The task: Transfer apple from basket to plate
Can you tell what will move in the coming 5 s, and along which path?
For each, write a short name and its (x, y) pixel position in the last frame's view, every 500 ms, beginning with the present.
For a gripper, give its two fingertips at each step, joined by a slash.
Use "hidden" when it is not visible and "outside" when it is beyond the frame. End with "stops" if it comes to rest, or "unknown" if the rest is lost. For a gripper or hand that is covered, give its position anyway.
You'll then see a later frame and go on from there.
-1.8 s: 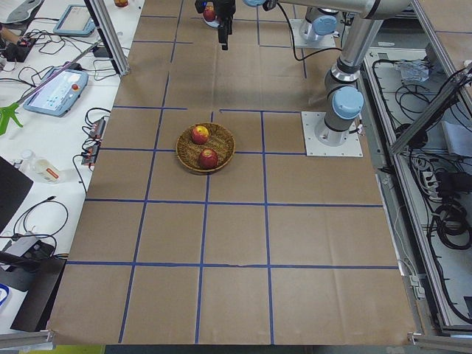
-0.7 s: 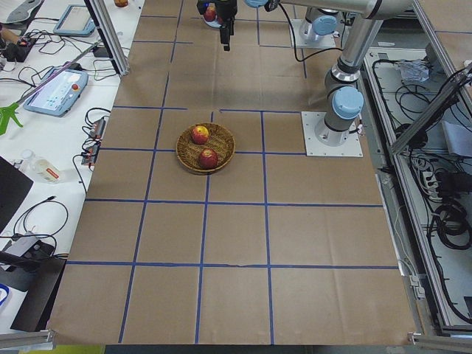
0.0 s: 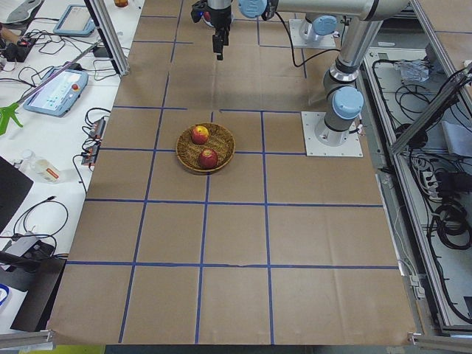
red-yellow apple: (200, 134) (200, 134) (200, 134) (200, 134) (200, 134) (200, 134) (200, 134) (199, 130) (198, 112) (202, 83) (203, 77)
robot's left gripper: (220, 61)/(226, 47) (207, 92)/(214, 77) (203, 116)/(210, 101) (198, 129)/(206, 113) (194, 139)/(202, 124) (196, 142)/(204, 127) (197, 144)/(204, 130) (196, 141)/(201, 131) (195, 120)/(199, 111) (200, 91)/(203, 82) (200, 74)/(201, 66)

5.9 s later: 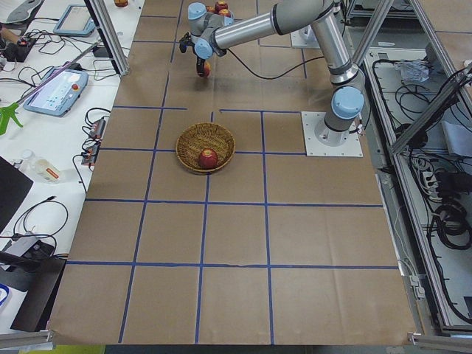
robot's left gripper: (202, 76)/(204, 69) (204, 77)/(206, 70) (206, 76)/(207, 68) (207, 76)/(209, 67) (205, 64)/(207, 52) (206, 55)/(209, 42) (224, 50)/(227, 36) (230, 49)/(233, 34) stops
robot's right gripper: outside outside outside outside outside outside outside (226, 4)/outside (215, 31)/(216, 20) (209, 54)/(211, 42) (204, 67)/(206, 56)

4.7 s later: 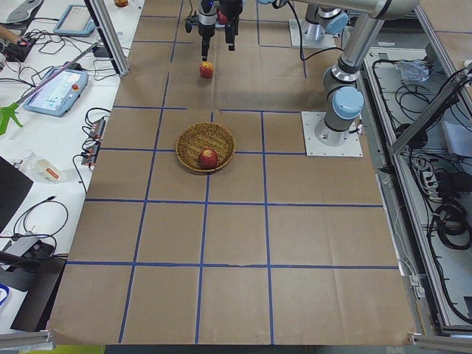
red-yellow apple: (206, 70) (206, 70) (206, 70) (205, 66) (203, 57) hidden hidden hidden hidden hidden hidden
robot's right gripper: (206, 60)/(208, 48) (205, 70)/(207, 59) (207, 76)/(209, 64) (209, 75)/(210, 67) (206, 60)/(207, 53) (213, 24)/(213, 17) outside (222, 1)/outside (222, 7)/(221, 2) (221, 6)/outside outside

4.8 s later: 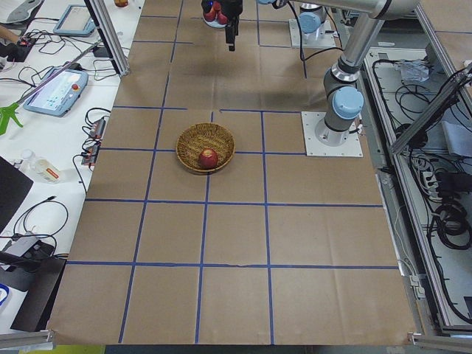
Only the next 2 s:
robot's right gripper: (219, 0)/outside outside outside outside outside

